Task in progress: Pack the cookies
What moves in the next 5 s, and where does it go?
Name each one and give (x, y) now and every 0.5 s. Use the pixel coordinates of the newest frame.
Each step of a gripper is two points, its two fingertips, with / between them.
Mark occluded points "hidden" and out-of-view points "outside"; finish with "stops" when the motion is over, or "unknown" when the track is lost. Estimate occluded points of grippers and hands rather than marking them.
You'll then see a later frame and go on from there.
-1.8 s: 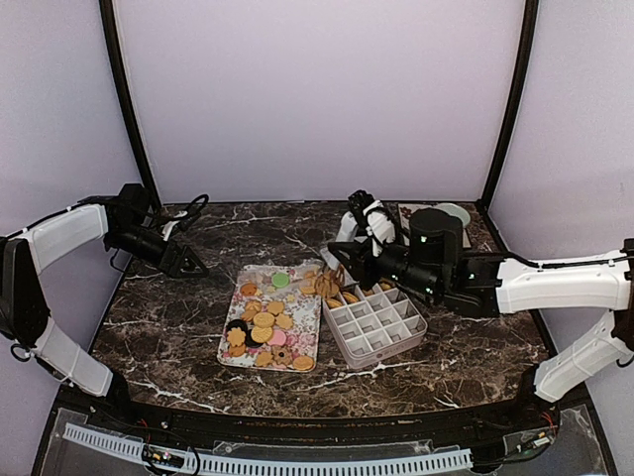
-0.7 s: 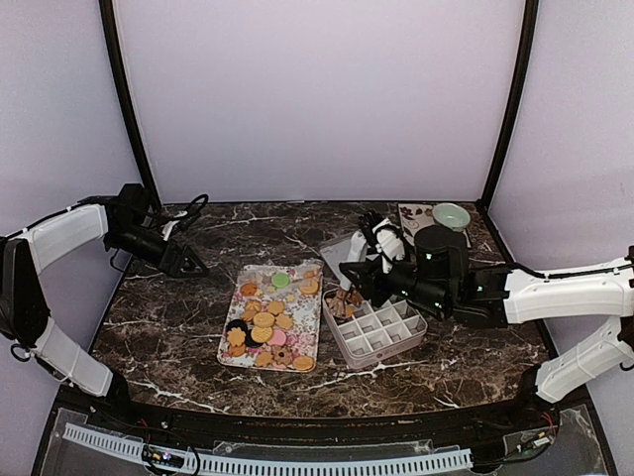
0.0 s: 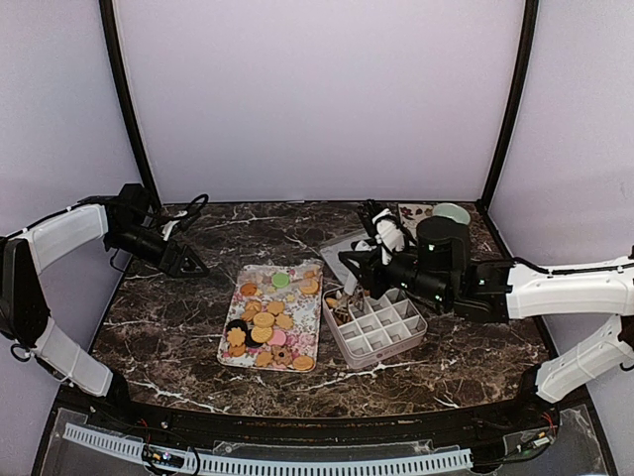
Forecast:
white-handled metal tongs: (355, 278) (358, 279) (367, 279) (387, 302) (376, 325) (359, 321) (324, 283) (302, 296) (296, 305) (296, 309) (304, 300)
divided cookie tin with lid: (371, 303) (371, 303) (371, 303) (371, 303) (371, 303) (368, 298) (365, 291) stops
orange-brown cookie: (342, 317) (342, 317) (342, 317) (342, 317) (342, 317) (338, 307) (335, 296) hidden hidden hidden hidden
robot's right gripper: (341, 255)/(352, 247) (344, 241)/(354, 233) (348, 256)/(356, 248) (371, 270)/(377, 264) (357, 309)/(362, 301) (336, 304)/(341, 296) (307, 259)/(313, 251) (283, 266)/(289, 259) (276, 286)/(286, 275) (279, 297)/(291, 283) (284, 287)/(295, 276)

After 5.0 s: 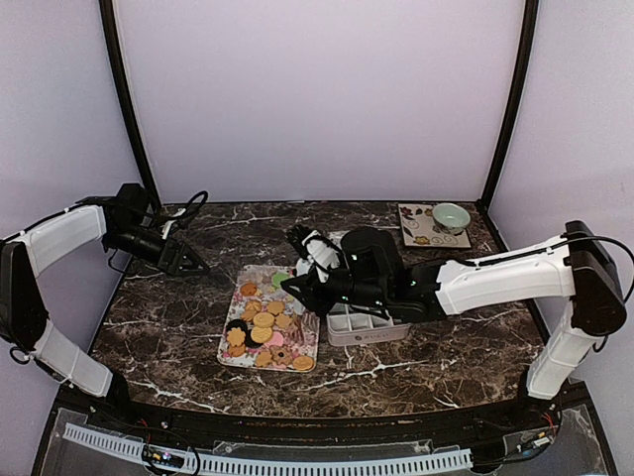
white-handled metal tongs: (304, 299) (292, 287) (290, 277) (291, 279) (293, 285) (296, 286) (314, 271) (354, 239) (357, 245) (359, 252) (358, 253)
golden flower-shaped cookie: (284, 321) (284, 321) (284, 321) (285, 322) (288, 321) (292, 318) (308, 302) (343, 268) (348, 276) (352, 285) (354, 289)
robot's right gripper: (283, 285)/(294, 274) (274, 267)/(285, 257) (271, 261)/(282, 252) (274, 265)/(285, 256) (274, 272)/(285, 263) (278, 271)/(288, 262) (293, 245)/(304, 237) (344, 226)/(356, 220) (346, 235)/(357, 228) (344, 236)/(358, 228) (344, 230)/(355, 224)

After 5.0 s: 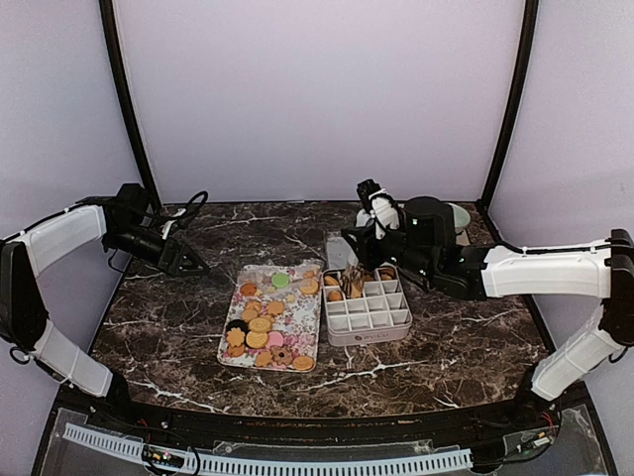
white-handled metal tongs: (358, 253) (358, 253) (360, 249) (364, 254) (362, 250) (359, 247) (357, 243) (359, 243) (364, 246) (333, 238) (279, 251)
robot's right gripper: (343, 231)/(355, 225) (344, 231)/(354, 226) (347, 226)/(357, 221) (354, 233)/(365, 228) (349, 221)/(360, 216) (344, 223)/(358, 216) (341, 221)/(355, 215) (345, 222)/(355, 216) (350, 223)/(358, 218) (337, 216)/(345, 210) (250, 232)/(261, 223)

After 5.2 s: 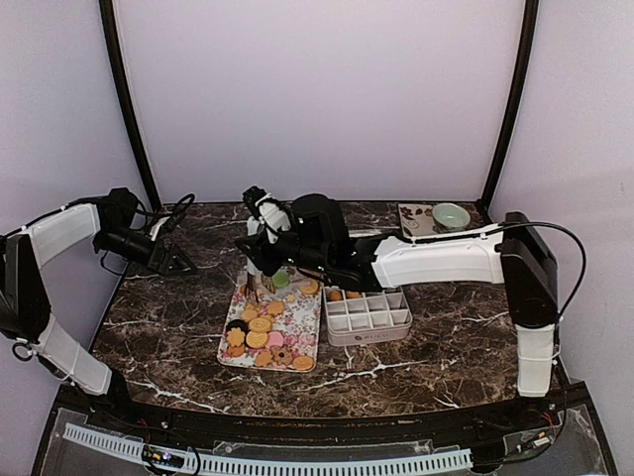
white-handled metal tongs: (256, 260) (246, 266) (243, 269) (250, 267) (254, 253) (258, 236) (250, 255) (244, 273) (244, 278) (246, 271) (277, 230)
golden swirl cookie: (254, 307) (254, 307) (255, 307) (257, 307) (255, 307) (251, 307) (251, 307) (250, 307) (250, 306) (253, 300) (278, 265)
robot's right gripper: (237, 242)/(250, 232) (228, 250)/(241, 240) (221, 255)/(231, 247) (232, 252)/(246, 242) (233, 249)/(243, 243) (239, 223)/(249, 217) (233, 238)/(246, 230) (219, 256)/(234, 246) (225, 259)/(238, 250) (225, 253)/(237, 245) (274, 203)/(288, 196)

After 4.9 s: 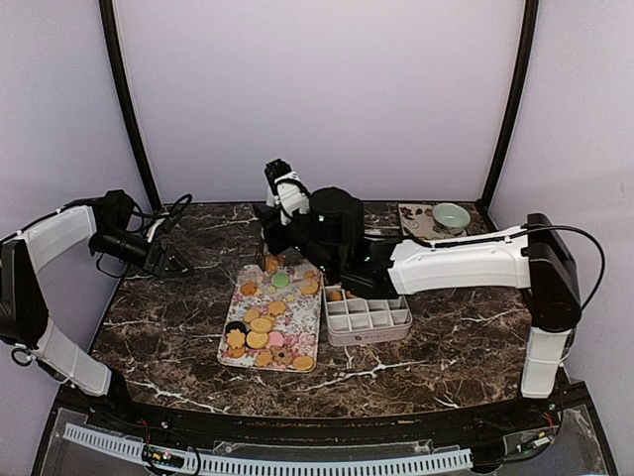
white-handled metal tongs: (268, 228) (347, 246) (379, 254) (376, 250) (352, 242) (282, 260) (266, 269) (274, 268) (280, 255) (281, 259) (273, 267)
golden swirl cookie: (270, 263) (344, 280) (375, 289) (373, 291) (371, 292) hidden hidden hidden hidden hidden hidden
round yellow biscuit: (261, 325) (261, 325) (261, 325) (261, 325) (261, 325) (261, 325) (250, 322) (246, 323) stops
robot's right gripper: (257, 206)/(271, 199) (358, 225)/(372, 220) (369, 230)/(383, 225) (364, 231)/(382, 225) (334, 206)/(352, 200) (248, 239)/(266, 229) (245, 249)/(260, 239) (257, 248)/(269, 241) (267, 229)/(279, 222) (270, 230)/(282, 224) (256, 246)/(271, 237)

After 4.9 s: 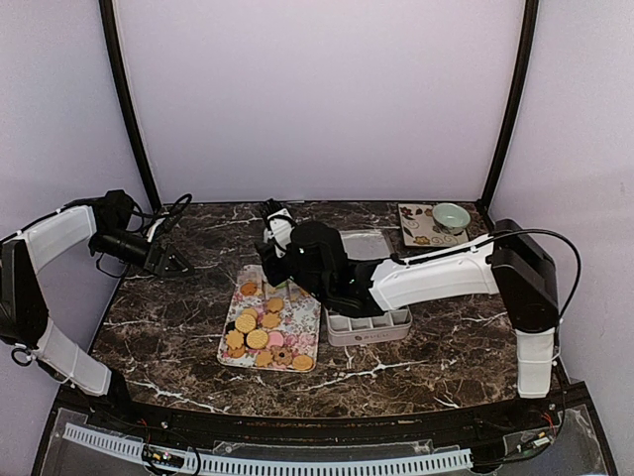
white-handled metal tongs: (273, 267) (273, 267) (329, 233) (378, 235) (402, 250) (402, 249) (389, 241) (322, 236) (286, 262) (262, 280) (269, 278)
golden flower-shaped cookie: (274, 304) (277, 303) (324, 270) (373, 274) (398, 289) (393, 288) (390, 290) (390, 290) hidden hidden hidden
robot's right gripper: (256, 245)/(271, 237) (257, 245)/(269, 239) (300, 195)/(313, 189) (389, 224)/(402, 219) (393, 220)/(406, 216) (388, 220)/(403, 215) (387, 215)/(400, 211) (297, 205)/(311, 200) (246, 246)/(258, 239) (242, 254)/(256, 244) (252, 258)/(264, 251)

